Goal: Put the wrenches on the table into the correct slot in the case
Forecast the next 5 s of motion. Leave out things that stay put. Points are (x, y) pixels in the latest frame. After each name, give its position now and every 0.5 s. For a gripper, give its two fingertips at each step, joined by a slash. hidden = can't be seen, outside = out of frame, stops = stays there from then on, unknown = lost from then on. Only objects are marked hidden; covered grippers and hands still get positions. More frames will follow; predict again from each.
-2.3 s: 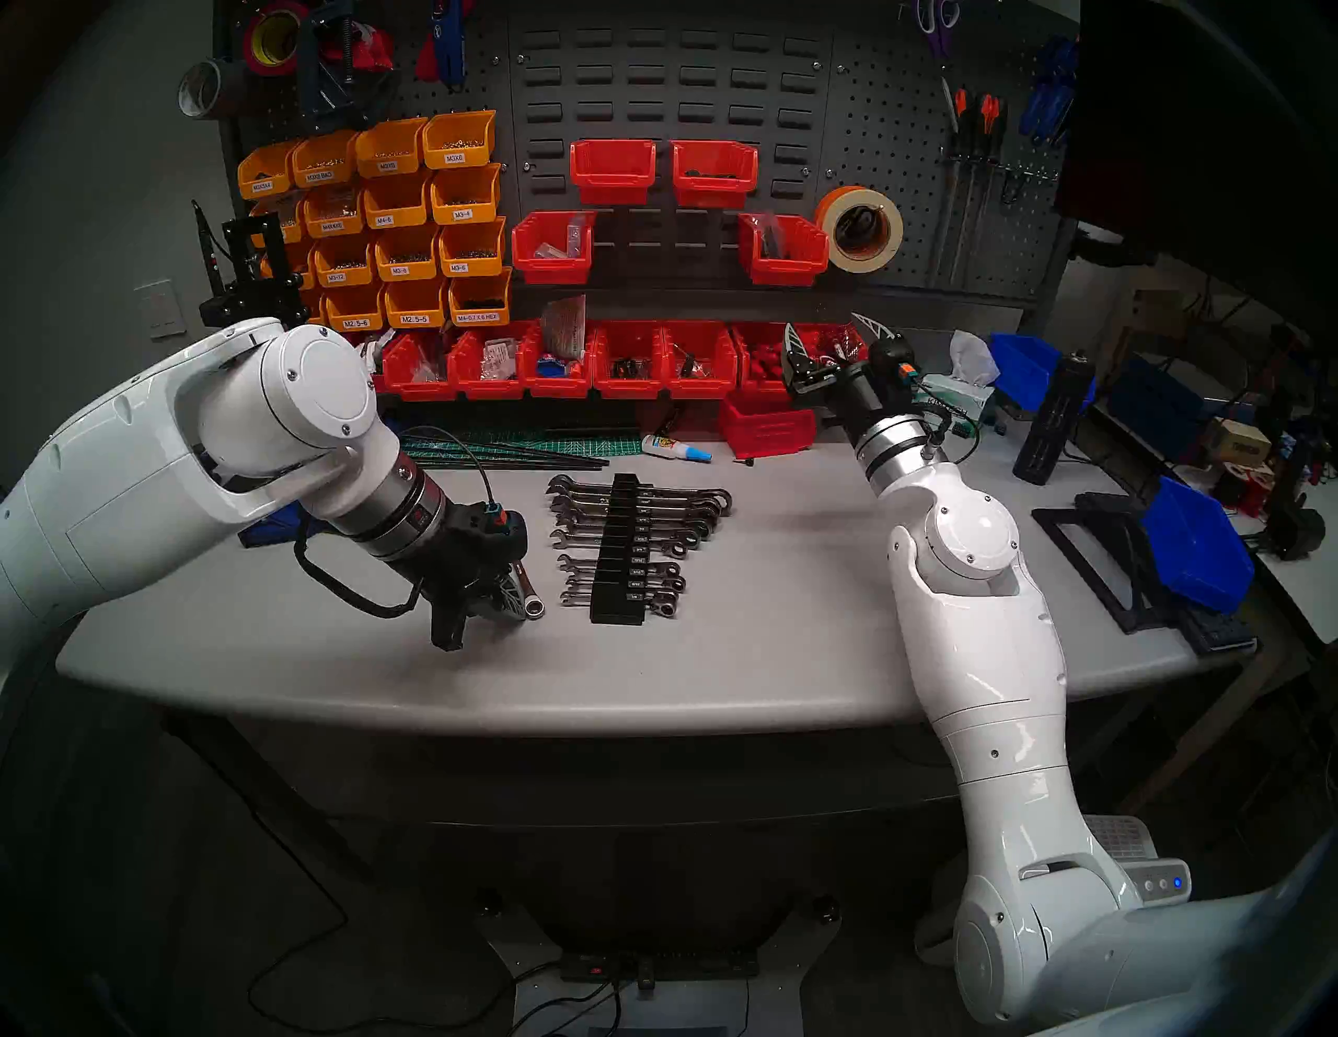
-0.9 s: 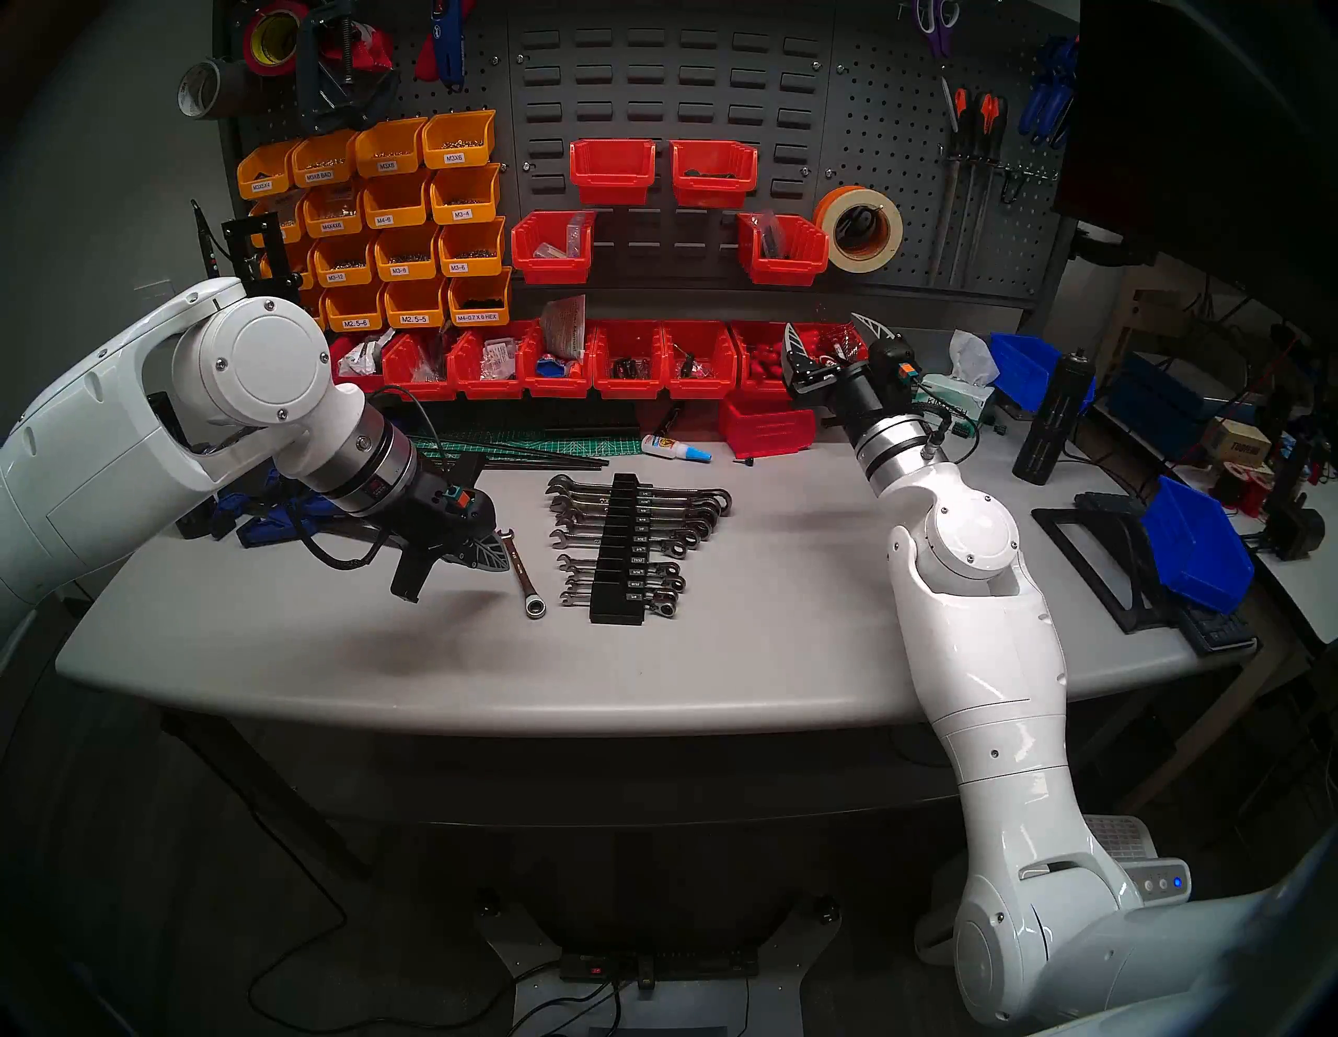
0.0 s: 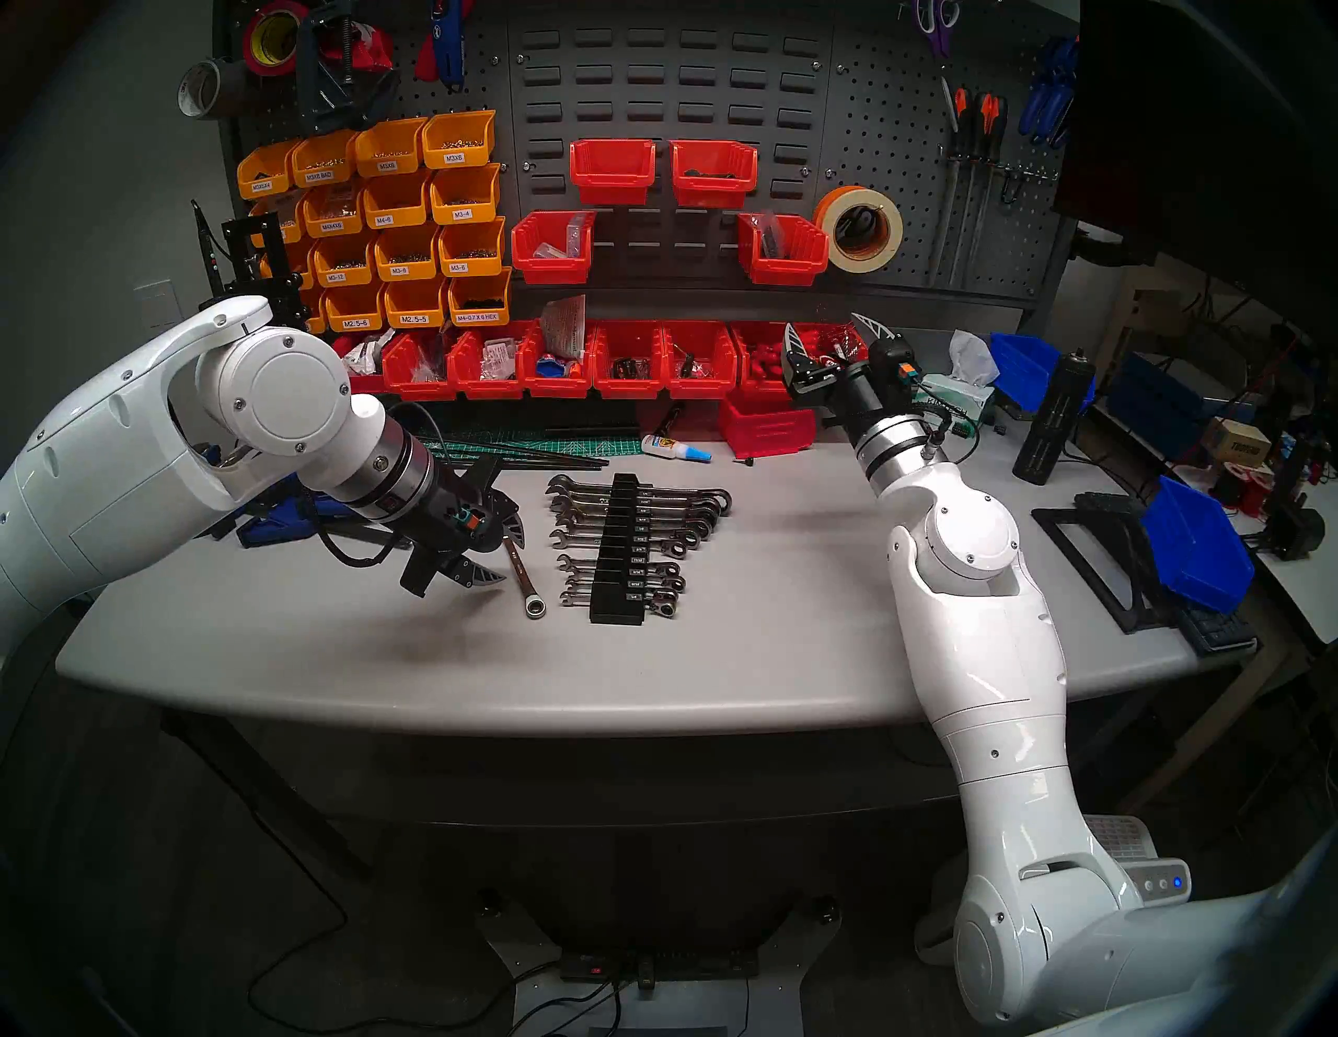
silver ratcheting wrench: (521, 575) (521, 575) (522, 575) (523, 575) (523, 575) (523, 576) (520, 579) (505, 586) (493, 583) (507, 562) (534, 539)
robot's left gripper: (511, 521)/(480, 570) (515, 536)/(496, 564) (513, 538)/(493, 565) (518, 531)/(496, 562) (516, 537)/(497, 563) (511, 544)/(499, 561) (505, 553)/(497, 564) (484, 565)/(483, 567) (469, 563)/(467, 566) (481, 539)/(480, 542) (507, 514)/(506, 517)

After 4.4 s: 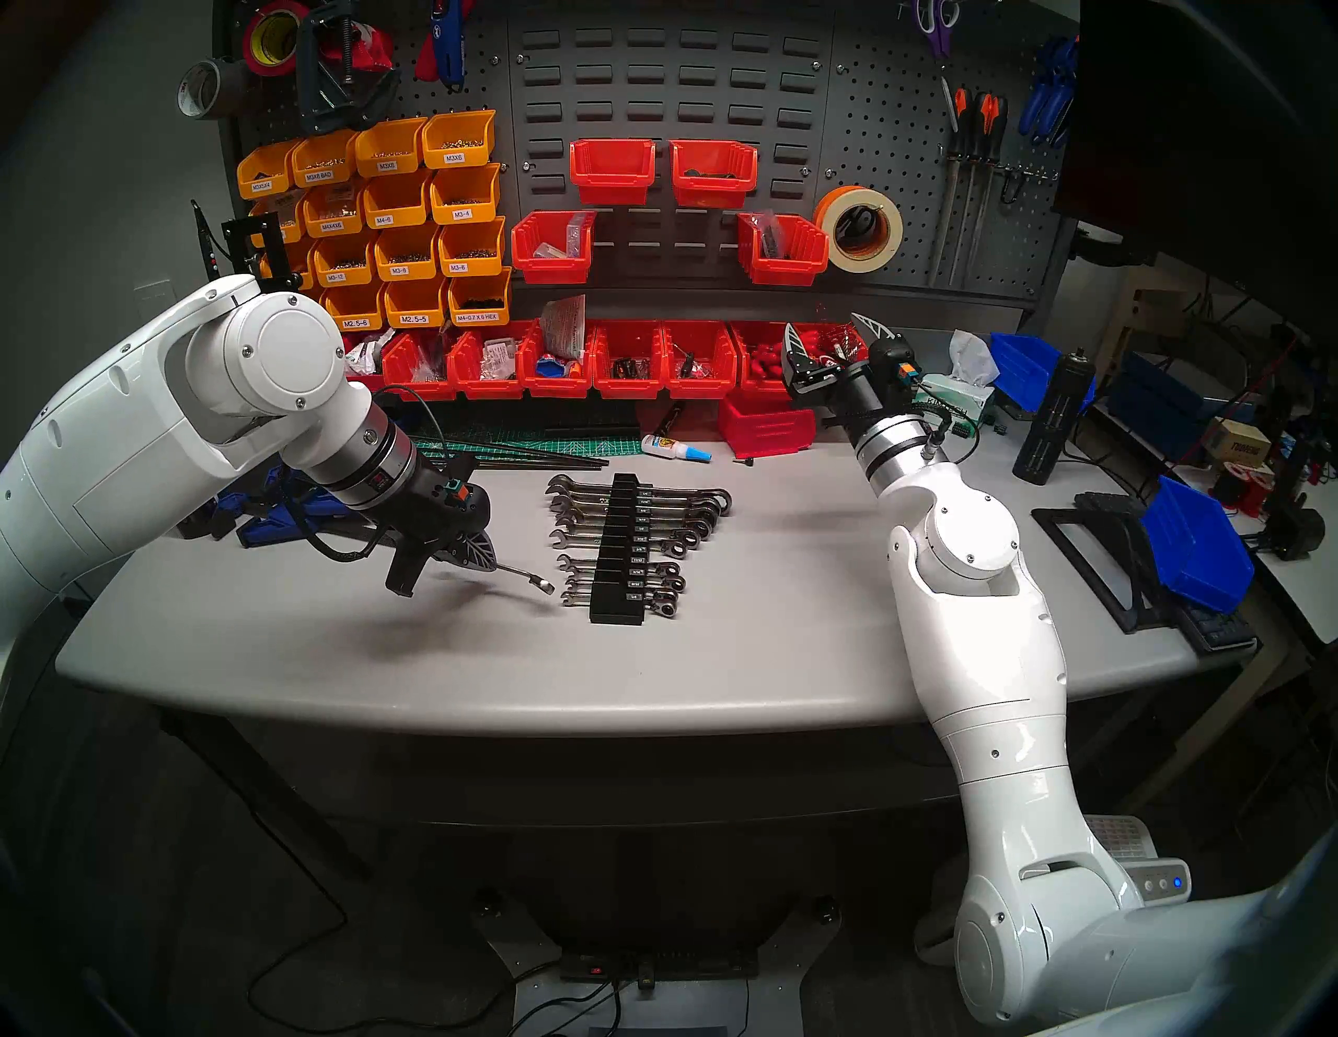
silver ratcheting wrench: (502, 567) (528, 543) (560, 523) (598, 522) (621, 531) (631, 533) (637, 525) (642, 506) (647, 499) (638, 515) (632, 523)
robot's left gripper: (476, 545)/(475, 548) (500, 519)/(499, 522) (540, 506)/(540, 509) (574, 506)/(573, 508) (599, 519)/(598, 521) (605, 518)/(605, 521) (604, 518)/(604, 520) (614, 482)/(614, 485) (618, 486)/(618, 489) (602, 500)/(602, 503) (599, 509)/(598, 511)

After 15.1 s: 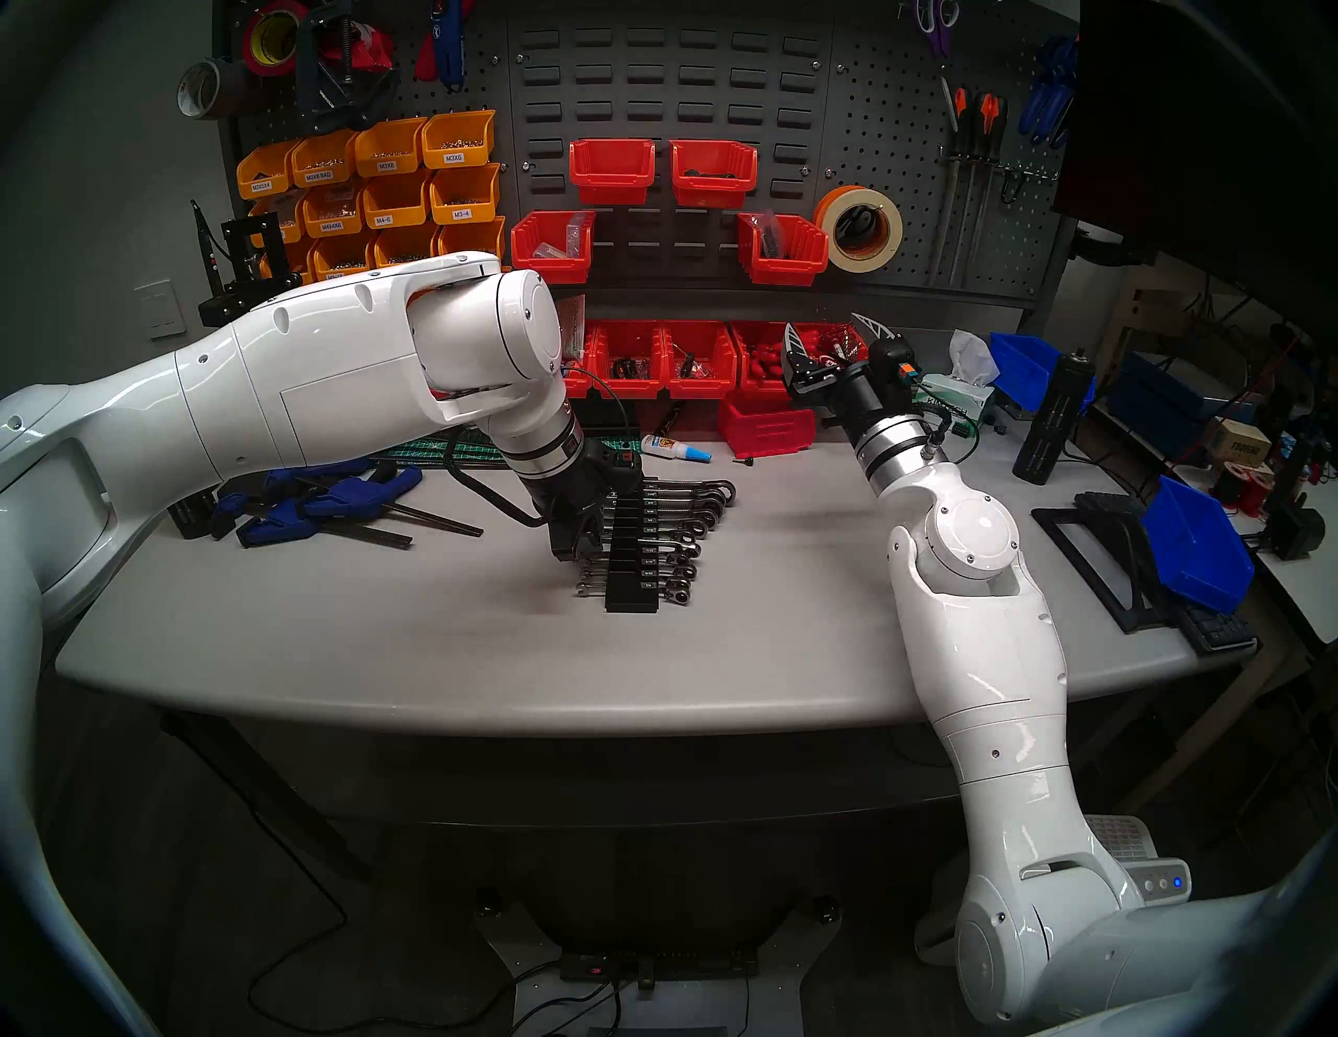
robot's left gripper: (595, 516)/(593, 526) (600, 496)/(594, 542) (601, 511)/(599, 530) (588, 507)/(586, 526) (577, 511)/(575, 531) (561, 508)/(560, 527) (552, 498)/(551, 517) (556, 431)/(555, 458) (515, 383)/(520, 418) (502, 409)/(506, 419) (487, 409)/(490, 413)

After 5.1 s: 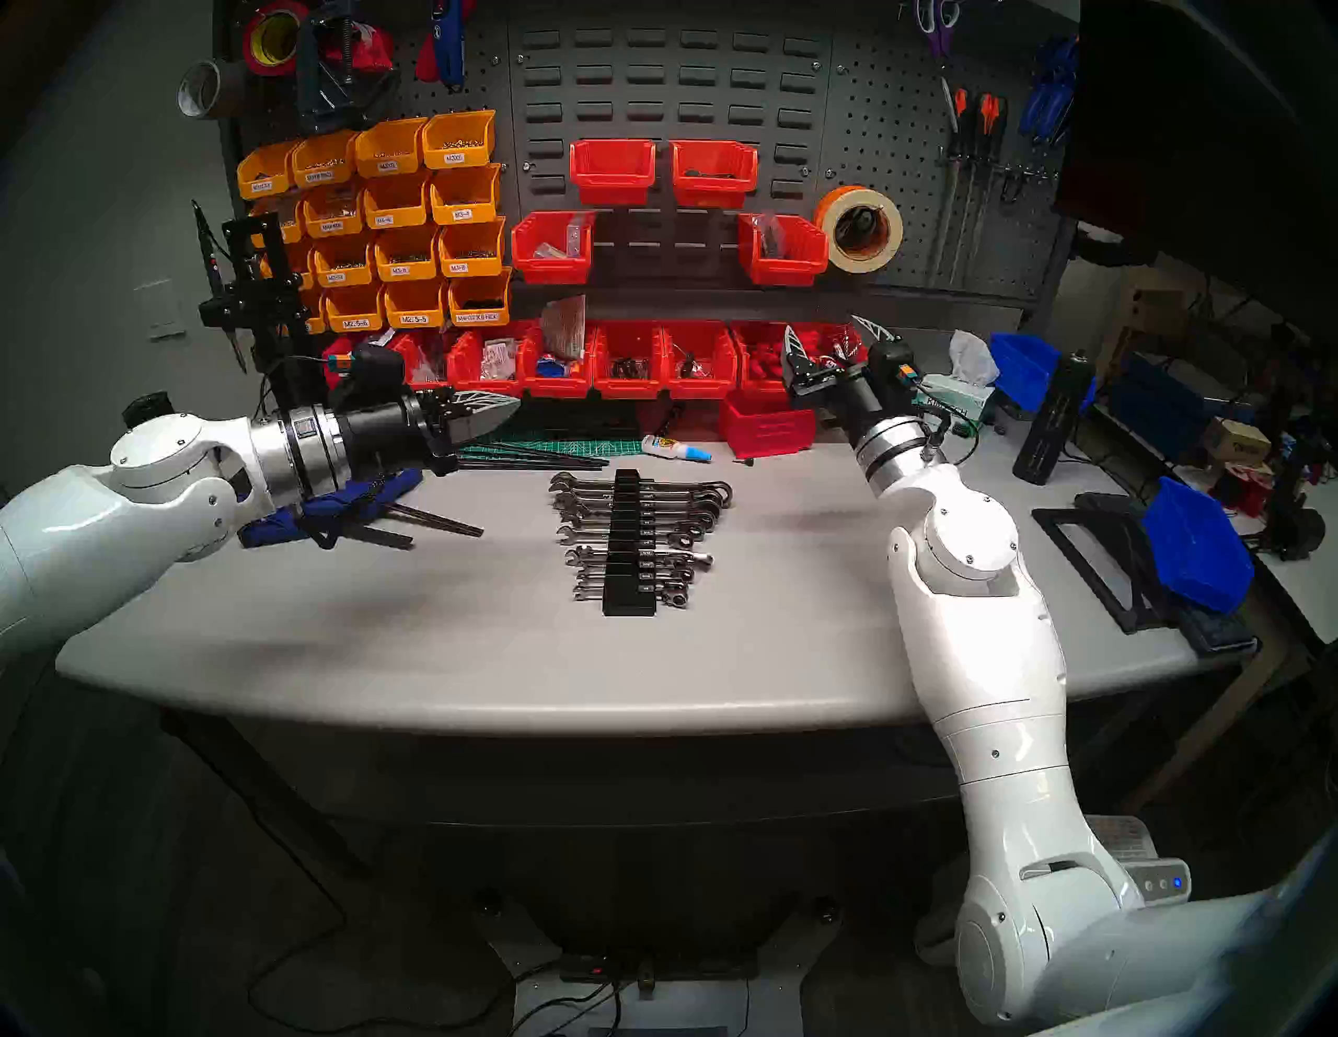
robot's left gripper: (479, 405)/(482, 408) (447, 391)/(460, 401) (416, 366)/(457, 394) (402, 354)/(446, 384) stops
robot's right gripper: (866, 342)/(804, 353) (866, 342)/(804, 353) (866, 342)/(804, 352) (866, 342)/(804, 352) (866, 341)/(804, 352) (866, 341)/(804, 352) (866, 342)/(804, 353) (817, 355)/(759, 372) (791, 373)/(741, 400) (774, 443)/(734, 475) (765, 495)/(732, 526)

